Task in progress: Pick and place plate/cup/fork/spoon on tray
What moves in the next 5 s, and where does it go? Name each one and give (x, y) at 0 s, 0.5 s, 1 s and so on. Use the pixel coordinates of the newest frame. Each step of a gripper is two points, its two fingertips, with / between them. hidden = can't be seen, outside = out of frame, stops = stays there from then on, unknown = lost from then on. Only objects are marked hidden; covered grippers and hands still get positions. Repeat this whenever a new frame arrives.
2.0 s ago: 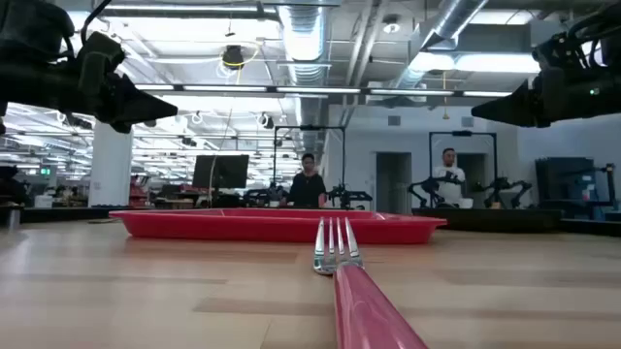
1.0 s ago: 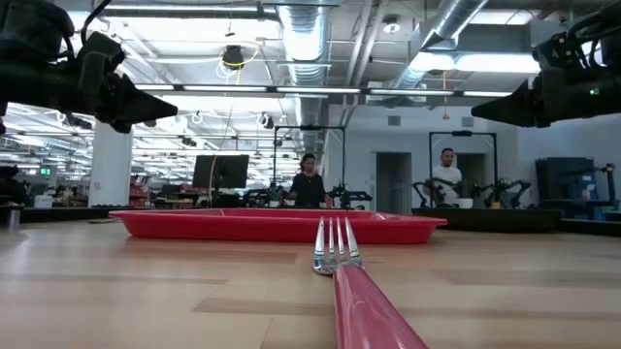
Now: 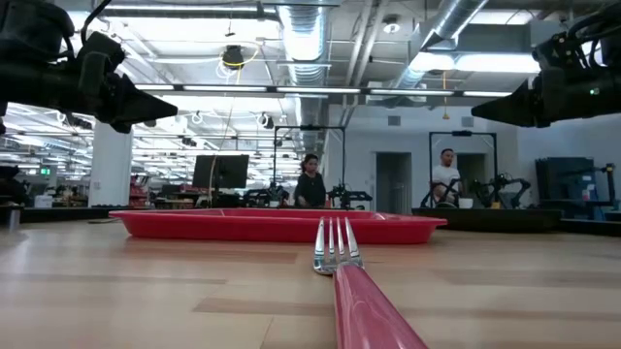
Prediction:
red tray: (278, 225) (278, 225) (278, 225) (278, 225) (276, 225) (269, 225) (263, 225) (259, 223) (255, 213) (271, 191) (281, 187)
robot's right gripper: (471, 112)/(472, 112) (469, 97)/(469, 100) (451, 82)/(451, 83) (412, 113)/(413, 114) (396, 184)/(407, 190) (379, 213)/(395, 219) (368, 225)/(380, 229) (369, 215)/(373, 217) (358, 196)/(362, 197) (344, 163)/(348, 164) (352, 132)/(355, 133)

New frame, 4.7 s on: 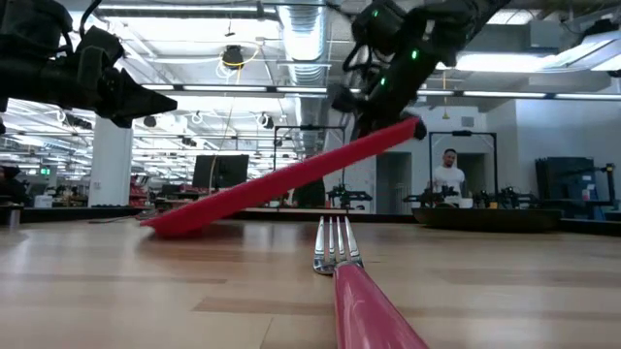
red tray: (283, 180) (280, 191) (276, 202) (279, 209) (290, 212) (293, 215) (291, 217) (297, 221) (306, 224) (328, 227) (346, 230)
black plate: (487, 219) (487, 219) (487, 219) (487, 219) (487, 219) (487, 219) (487, 219) (487, 219) (488, 218) (494, 214) (503, 210)
robot's right gripper: (353, 142)/(356, 143) (344, 136)/(346, 137) (314, 164)/(315, 165) (308, 179)/(308, 180) (312, 181)/(312, 181) (314, 188)/(314, 188) (312, 198)/(312, 198) (313, 198)/(313, 198) (322, 205)/(322, 206) (335, 209)/(334, 209) (339, 212)/(337, 211)

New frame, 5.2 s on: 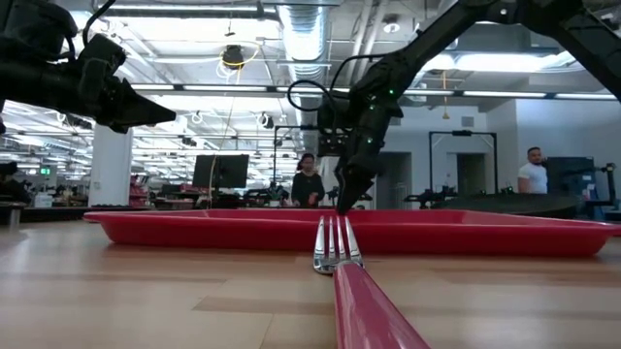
red tray: (349, 232) (349, 232) (349, 232) (349, 232) (332, 232) (315, 232) (309, 231) (303, 231) stops
robot's left gripper: (174, 116)/(174, 116) (171, 106)/(171, 106) (166, 101)/(166, 101) (165, 129)/(165, 129) (153, 175)/(153, 175) (137, 210)/(137, 210) (137, 211)/(137, 211) (135, 199)/(135, 199) (150, 171)/(150, 171) (176, 146)/(176, 146) (174, 119)/(174, 119)
robot's right gripper: (338, 212)/(336, 211) (351, 167)/(350, 167) (459, 169)/(459, 169) (527, 212)/(527, 212) (504, 229)/(504, 229) (492, 226)/(492, 226) (483, 224)/(483, 224) (481, 223)/(480, 223) (482, 208)/(481, 208) (478, 176)/(478, 177) (489, 206)/(492, 204)

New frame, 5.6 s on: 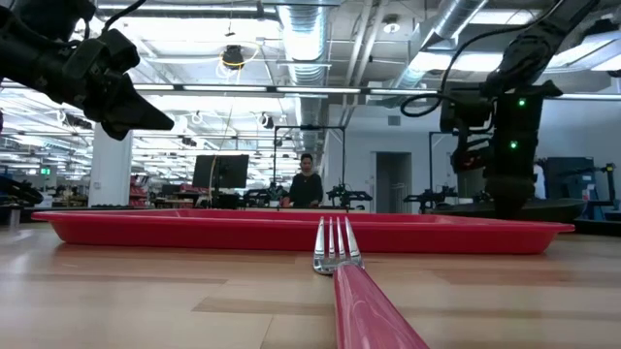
black plate: (506, 211) (493, 193) (445, 161) (381, 159) (330, 189) (294, 193) (281, 195) (279, 202) (277, 207) stops
robot's right gripper: (500, 231)/(501, 228) (486, 192)/(487, 191) (432, 139)/(432, 139) (383, 156)/(382, 155) (336, 187)/(335, 186) (311, 197)/(310, 196) (305, 202)/(304, 201) (305, 219)/(304, 218) (306, 221)/(300, 217) (303, 216)/(293, 209) (317, 162)/(307, 158)

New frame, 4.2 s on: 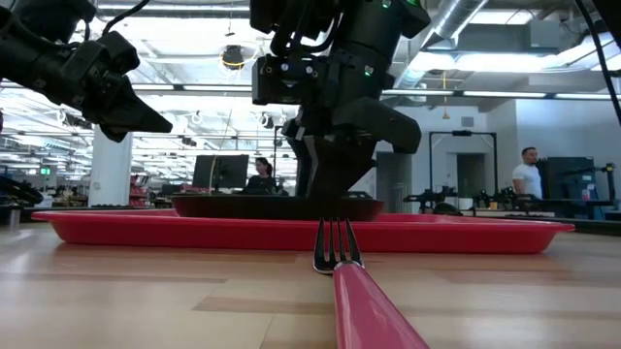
fork with pink handle: (362, 294) (362, 294) (362, 294) (362, 294) (363, 294) (366, 294) (369, 294) (377, 282) (394, 251) (411, 221) (418, 211)
robot's left gripper: (170, 127)/(170, 127) (170, 129)/(170, 129) (168, 131)/(168, 131) (168, 132)/(167, 132) (165, 136)/(165, 136) (159, 145)/(159, 145) (159, 146)/(159, 146) stops
robot's right gripper: (306, 221)/(298, 215) (295, 197)/(286, 191) (342, 159)/(335, 160) (388, 138)/(386, 140) (392, 171)/(348, 171) (411, 243)/(340, 224) (412, 295)/(341, 276) (384, 303)/(338, 291) (391, 266)/(366, 259) (442, 174)/(435, 173) (434, 136)/(434, 136)

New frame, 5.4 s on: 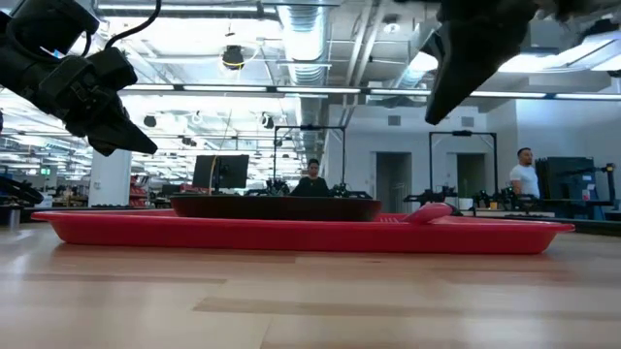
black plate: (276, 209) (276, 209) (276, 209) (274, 209) (253, 208) stops
fork with pink handle: (417, 215) (417, 215) (414, 216) (430, 217) (440, 218) (460, 186) (458, 205) (451, 219) (452, 224) stops
robot's right gripper: (429, 121)/(429, 121) (402, 166)/(431, 179) (388, 216)/(416, 223) (405, 224)/(423, 226) (410, 227)/(421, 228) (431, 191)/(437, 192) (440, 197)/(446, 196) (444, 223)/(450, 223) (448, 223)/(454, 223) (448, 225)/(455, 225) (448, 226)/(461, 225)

